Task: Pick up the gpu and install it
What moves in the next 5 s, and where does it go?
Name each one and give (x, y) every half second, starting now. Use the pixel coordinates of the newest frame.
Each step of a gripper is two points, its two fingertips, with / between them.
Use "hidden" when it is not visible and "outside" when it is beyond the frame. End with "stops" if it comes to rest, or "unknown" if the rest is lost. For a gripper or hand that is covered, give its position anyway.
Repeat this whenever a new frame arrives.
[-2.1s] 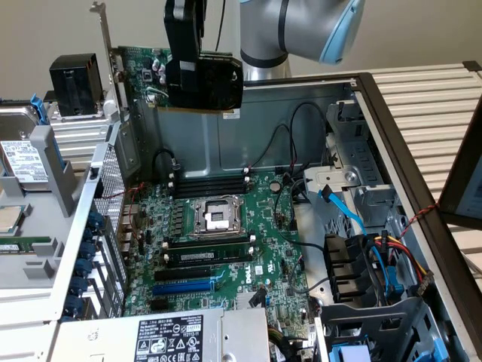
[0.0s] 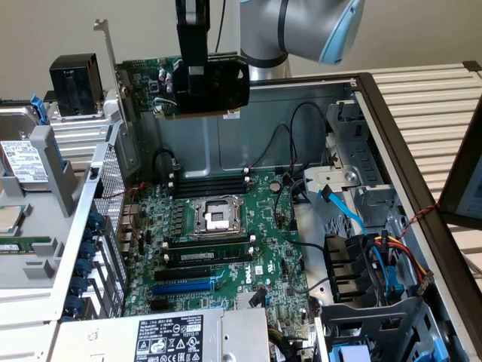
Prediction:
graphics card with black cooler: (182, 86) (183, 94) (184, 105) (184, 113) (185, 118) (183, 126) (182, 134) (181, 141) (179, 147) (178, 154) (178, 161)
gripper: (212, 93)/(211, 101) (213, 101)/(212, 109) (214, 112)/(213, 121) (214, 118)/(213, 127) (214, 124)/(213, 133) (214, 130)/(213, 139) (212, 138)/(211, 147) (211, 147)/(210, 156) (209, 153)/(208, 162) (208, 159)/(206, 169) (209, 166)/(206, 175)

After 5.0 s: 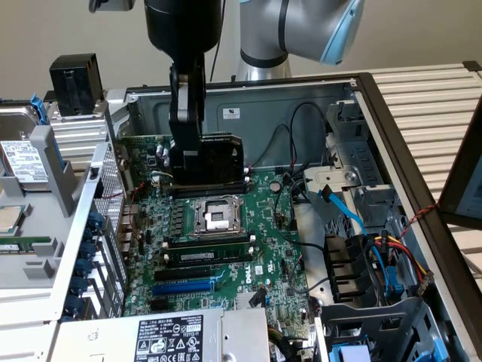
graphics card with black cooler: (178, 161) (177, 161) (175, 162) (172, 164) (172, 172) (172, 181) (172, 189) (172, 197) (173, 207) (172, 216) (171, 222)
gripper: (209, 166)/(206, 175) (208, 167)/(206, 176) (204, 167)/(201, 177) (202, 169)/(199, 178) (200, 176)/(197, 186) (200, 184)/(197, 194) (200, 193)/(197, 203) (201, 201)/(198, 211) (201, 211)/(198, 221) (201, 218)/(198, 229) (195, 222)/(191, 233)

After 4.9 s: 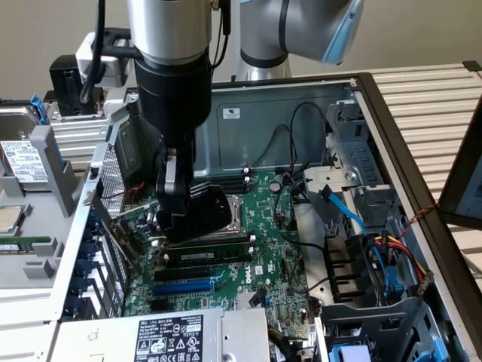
graphics card with black cooler: (170, 222) (173, 224) (174, 226) (175, 227) (175, 228) (175, 228) (175, 230) (175, 233) (176, 238) stops
gripper: (196, 221)/(192, 232) (194, 224)/(191, 235) (199, 225)/(196, 236) (199, 226)/(195, 237) (199, 227)/(196, 238) (200, 230)/(196, 241) (200, 232)/(197, 243) (203, 235)/(200, 246) stops

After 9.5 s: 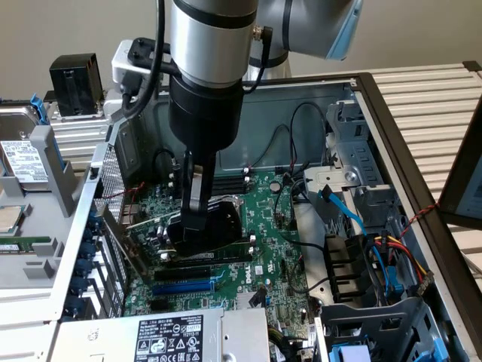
gripper: (209, 235)/(206, 245) (208, 234)/(204, 245) (206, 235)/(203, 245) (212, 237)/(209, 248) (203, 235)/(200, 246) (204, 235)/(201, 246) (209, 238)/(206, 248) (208, 238)/(205, 249) (209, 243)/(206, 253) stops

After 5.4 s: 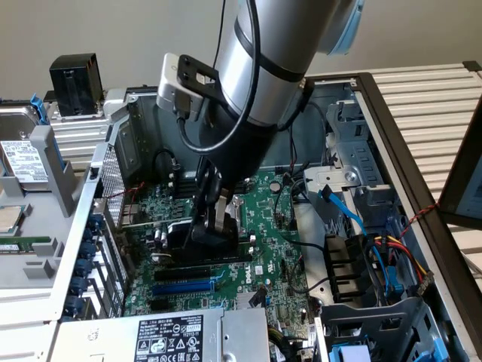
graphics card with black cooler: (175, 241) (172, 238) (170, 237) (170, 238) (169, 243) (169, 247) (169, 250) stops
gripper: (208, 245)/(207, 256) (205, 241)/(203, 252) (201, 241)/(200, 252) (201, 242)/(199, 253) (202, 247)/(200, 258) (202, 251)/(201, 263) (202, 256)/(200, 268) stops

